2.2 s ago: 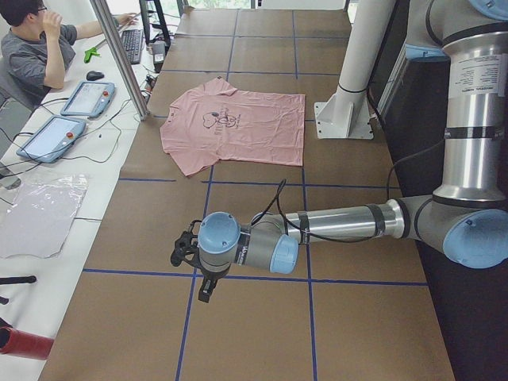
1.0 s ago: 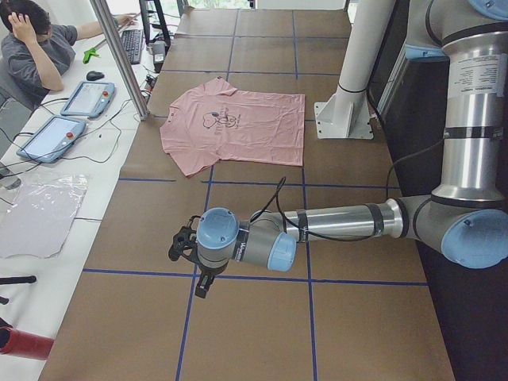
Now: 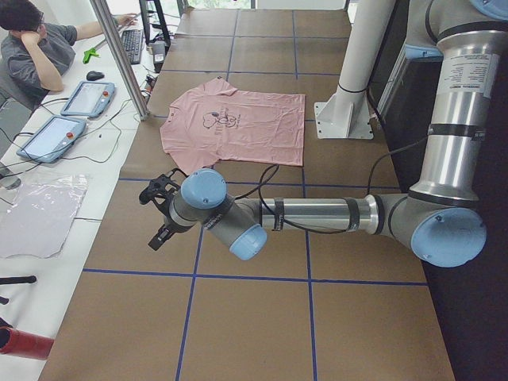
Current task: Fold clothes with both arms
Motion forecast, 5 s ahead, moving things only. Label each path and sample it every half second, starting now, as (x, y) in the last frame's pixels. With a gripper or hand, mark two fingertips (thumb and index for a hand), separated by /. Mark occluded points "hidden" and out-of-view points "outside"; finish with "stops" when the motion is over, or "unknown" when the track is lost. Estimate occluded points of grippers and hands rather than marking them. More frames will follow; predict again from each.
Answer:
hand on the left: (37, 33)/(40, 30) (38, 32)/(44, 31) (40, 31)/(47, 33) (37, 31)/(43, 31) (30, 30)/(30, 28) (23, 30)/(19, 25) stops
robot's left gripper: (158, 243)/(179, 221) (155, 236)/(176, 213) (156, 233)/(176, 211) stops
robot's right gripper: (235, 2)/outside (215, 18)/(215, 11) (205, 47)/(207, 40) (210, 67)/(212, 61) (215, 75)/(216, 69) (217, 78)/(218, 72) (217, 79)/(218, 74) (217, 80)/(218, 75) stops

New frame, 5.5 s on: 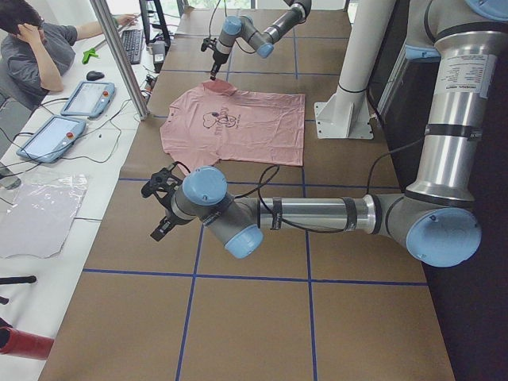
robot's left gripper: (159, 232)/(179, 210) (159, 232)/(179, 210) (160, 231)/(180, 209) (159, 229)/(180, 207) (169, 211)/(191, 193) (172, 197)/(188, 177) (179, 179)/(187, 162) (180, 176)/(184, 162) (186, 176)/(189, 166) stops
robot's right gripper: (212, 80)/(212, 80) (206, 89)/(206, 89) (205, 93)/(205, 92) (199, 88)/(202, 80) (204, 59)/(204, 50) (218, 29)/(215, 22) (223, 19)/(220, 13) stops

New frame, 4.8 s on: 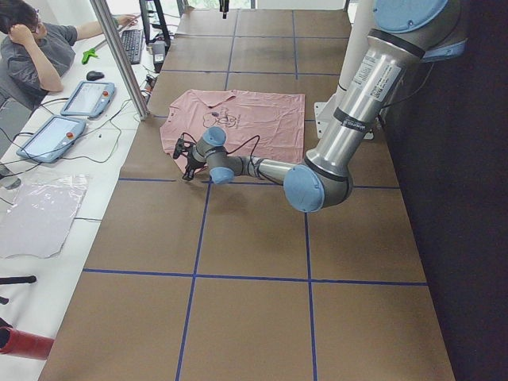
hand on the left: (18, 30)/(14, 25) (18, 30)/(14, 25) (20, 29)/(17, 24) (22, 28)/(22, 22) (24, 26)/(27, 21) (23, 27)/(24, 21) (22, 27)/(20, 21) (22, 28)/(16, 21) (23, 27)/(18, 20) (22, 26)/(16, 19) (20, 26)/(13, 18)
robot's left gripper: (185, 179)/(188, 169) (186, 178)/(189, 170) (187, 173)/(187, 172) (187, 158)/(187, 158) (193, 137)/(193, 137) (192, 131)/(193, 130) (194, 130)/(196, 123) (208, 126)/(213, 111) (228, 124)/(233, 107) (259, 138)/(263, 121) (277, 152)/(278, 139)
robot's right gripper: (224, 19)/(221, 13) (225, 19)/(222, 13) (225, 20)/(222, 13) (225, 19)/(222, 13) (225, 19)/(222, 13) (225, 19)/(222, 13) (224, 18)/(222, 12) (231, 27)/(231, 21) (261, 46)/(262, 41) (287, 68)/(289, 61) (292, 72)/(294, 65)

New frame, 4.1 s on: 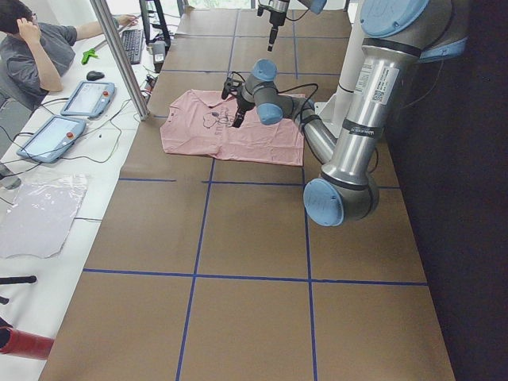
robot's left gripper: (234, 126)/(239, 110) (265, 142)/(268, 125) (279, 155)/(280, 143) (291, 162)/(292, 151) (295, 167)/(295, 158) (298, 167)/(298, 159) (298, 167)/(299, 159) (299, 167)/(299, 160) (299, 167)/(299, 161) (300, 165)/(300, 163) (300, 161)/(300, 161)
robot's right gripper: (269, 51)/(270, 46) (290, 70)/(291, 63) (293, 72)/(294, 65) (293, 72)/(294, 65) (292, 72)/(294, 65) (292, 72)/(293, 65) (292, 72)/(293, 65) (292, 73)/(293, 66) (292, 73)/(293, 66) (292, 73)/(294, 66) (291, 85)/(293, 77)

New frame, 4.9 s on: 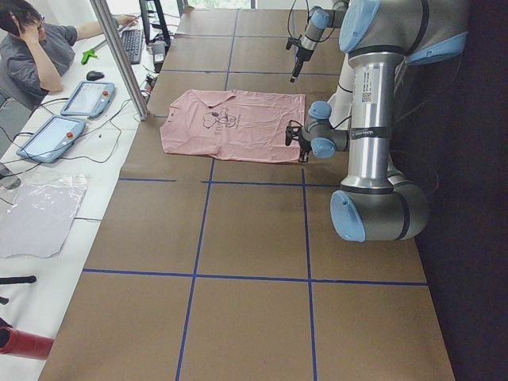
pink T-shirt: (234, 125) (234, 125) (234, 125) (234, 125) (234, 125) (234, 125) (243, 123) (253, 119) (250, 122) (245, 125) (241, 127)
robot's left gripper: (300, 161)/(300, 161) (300, 159)/(300, 159) (300, 158)/(300, 158) (300, 158)/(300, 158) (300, 158)/(300, 158) (300, 157)/(300, 157) (308, 132)/(308, 132) (320, 92)/(320, 92) (290, 95)/(290, 94) (241, 112)/(241, 111) (220, 135)/(220, 135)
robot's right gripper: (291, 82)/(293, 75) (296, 94)/(298, 88) (300, 96)/(302, 91) (300, 97)/(302, 92) (300, 97)/(301, 94) (301, 95)/(301, 95) (301, 77)/(301, 76) (307, 45)/(307, 45) (290, 46)/(290, 46) (248, 61)/(248, 61) (226, 77)/(226, 77)

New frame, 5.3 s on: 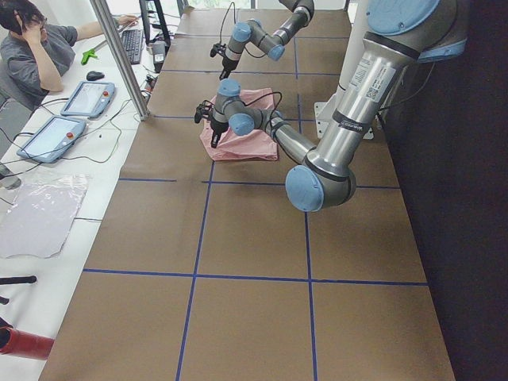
hand on the left: (22, 25)/(16, 15) (20, 26)/(13, 18) (17, 27)/(10, 21) (16, 28)/(10, 23) (18, 29)/(12, 24) (19, 30)/(14, 26) stops
robot's left gripper: (214, 147)/(214, 147) (213, 154)/(213, 153) (213, 150)/(215, 145) (236, 150)/(240, 135) (264, 151)/(265, 138) (270, 159)/(270, 147) (271, 160)/(272, 150) (274, 160)/(274, 151) (275, 158)/(275, 155) (274, 160)/(274, 160) (252, 167)/(252, 167)
robot's right gripper: (221, 85)/(222, 85) (221, 87)/(221, 87) (219, 87)/(221, 82) (222, 80)/(225, 71) stops

